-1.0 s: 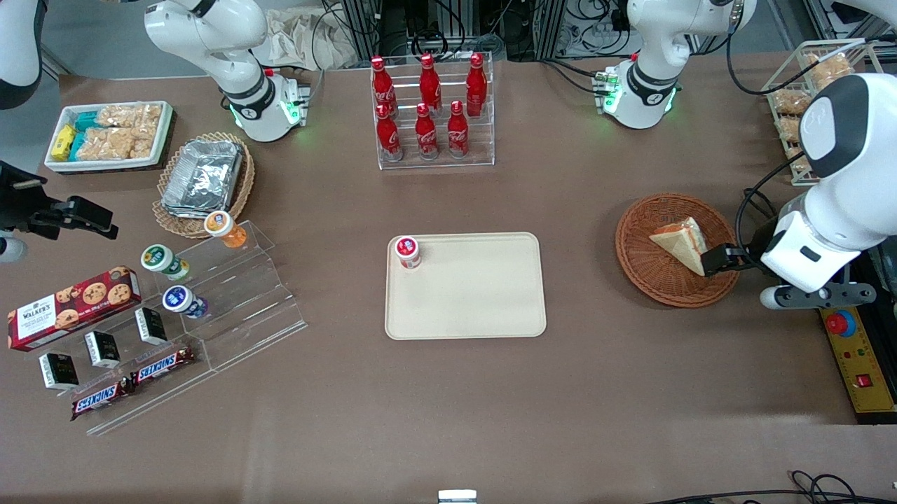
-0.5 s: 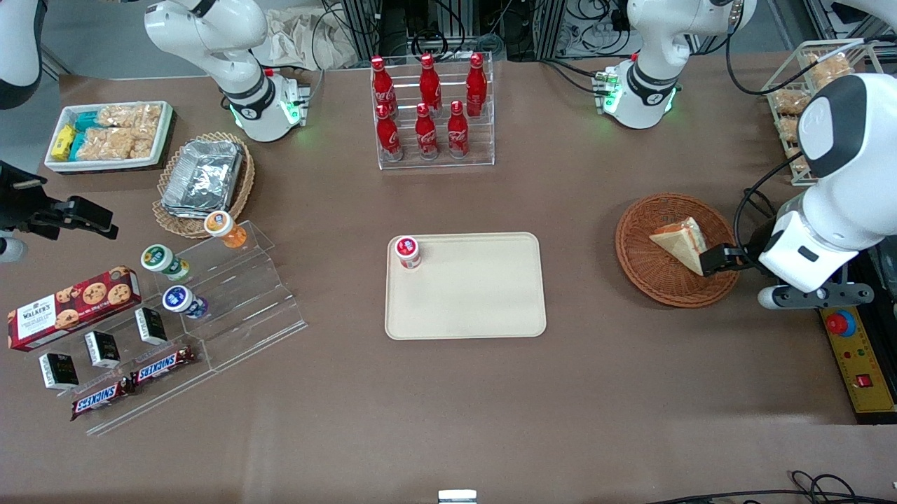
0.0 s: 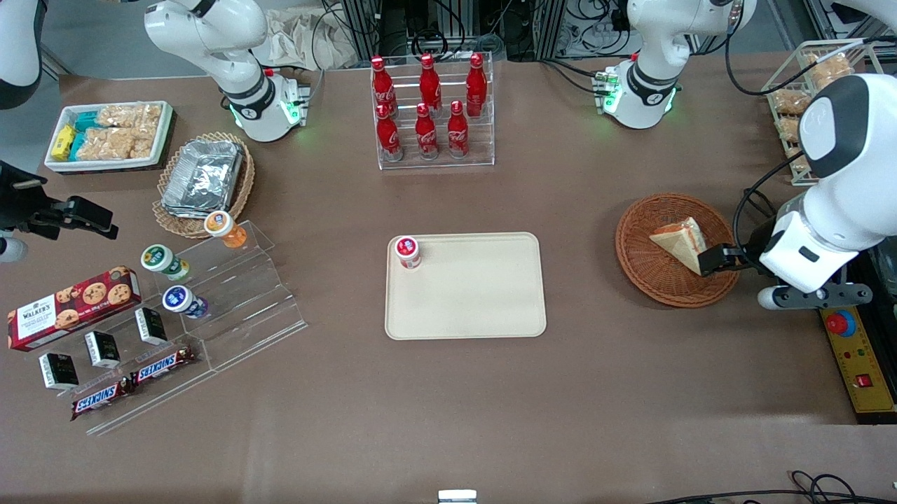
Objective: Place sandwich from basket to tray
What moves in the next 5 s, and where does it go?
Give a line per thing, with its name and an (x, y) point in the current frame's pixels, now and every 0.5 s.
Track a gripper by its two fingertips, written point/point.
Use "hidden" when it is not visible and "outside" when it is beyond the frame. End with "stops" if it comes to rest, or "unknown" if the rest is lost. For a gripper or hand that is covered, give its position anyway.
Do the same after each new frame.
triangular sandwich: (683, 244) (683, 244) (683, 244) (683, 244) (683, 244) (683, 244) (683, 244) (683, 244) (685, 248) (701, 242) (700, 243)
gripper: (703, 273)/(754, 270) (703, 261)/(754, 257) (710, 236)/(757, 230) (706, 222)/(745, 208) (690, 231)/(721, 210) (686, 238)/(711, 213) (678, 248)/(699, 221) (672, 252)/(691, 229) (678, 249)/(686, 238) (693, 243)/(700, 235) (702, 239)/(711, 232)

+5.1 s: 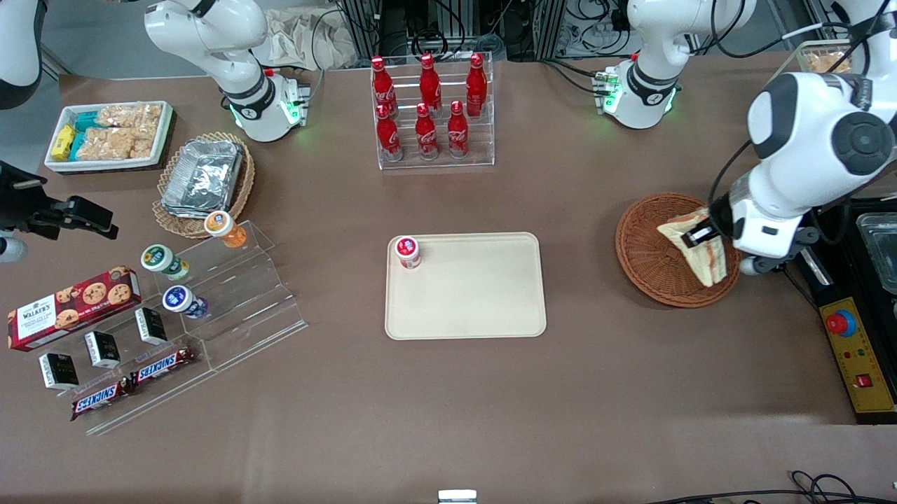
triangular sandwich: (698, 245) hidden hidden hidden hidden hidden hidden hidden (528, 286) stops
gripper: (687, 242)/(698, 236) (614, 253)/(627, 250) (549, 264)/(562, 263) (534, 275)/(546, 275) (527, 276)/(539, 277) (525, 276)/(540, 276) (513, 280)/(550, 281) (522, 279)/(562, 280) (571, 277)/(617, 275) (651, 271)/(702, 271) (728, 257)/(783, 258)

